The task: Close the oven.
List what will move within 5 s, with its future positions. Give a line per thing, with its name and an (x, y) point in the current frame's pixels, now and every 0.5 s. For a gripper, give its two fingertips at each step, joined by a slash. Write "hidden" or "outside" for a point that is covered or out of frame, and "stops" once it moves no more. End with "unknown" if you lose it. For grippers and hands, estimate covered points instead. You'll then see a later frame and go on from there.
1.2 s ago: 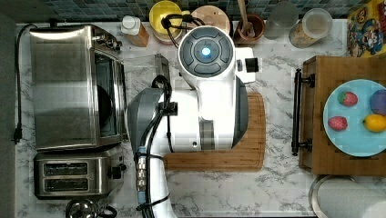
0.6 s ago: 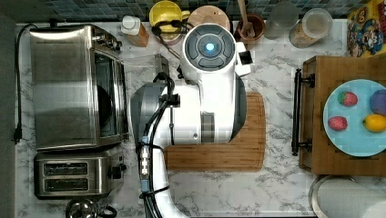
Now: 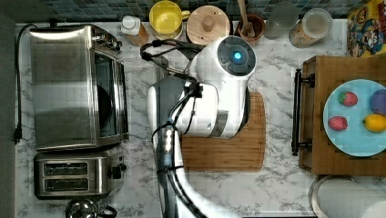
glass toaster oven door: (148, 97) (148, 97) (148, 97) (148, 97) (148, 97) (148, 97) (148, 97) (148, 97) (147, 97) (144, 96) (136, 95)
gripper: (189, 86)/(183, 85) (188, 98)/(183, 97) (189, 94)/(185, 94) (192, 95)/(188, 95) (183, 99)/(180, 100) (176, 103)/(172, 103) (174, 104)/(170, 104) (173, 104)/(170, 104) (173, 104)/(169, 104) (168, 102)/(164, 102) (158, 100)/(154, 101)

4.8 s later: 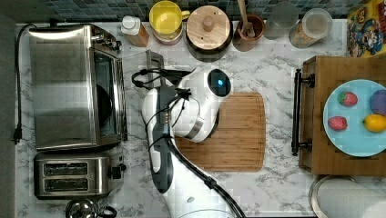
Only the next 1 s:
glass toaster oven door: (142, 96) (125, 95) (106, 96)
gripper: (164, 102)/(159, 102) (142, 98)/(137, 99) (101, 101)/(95, 102)

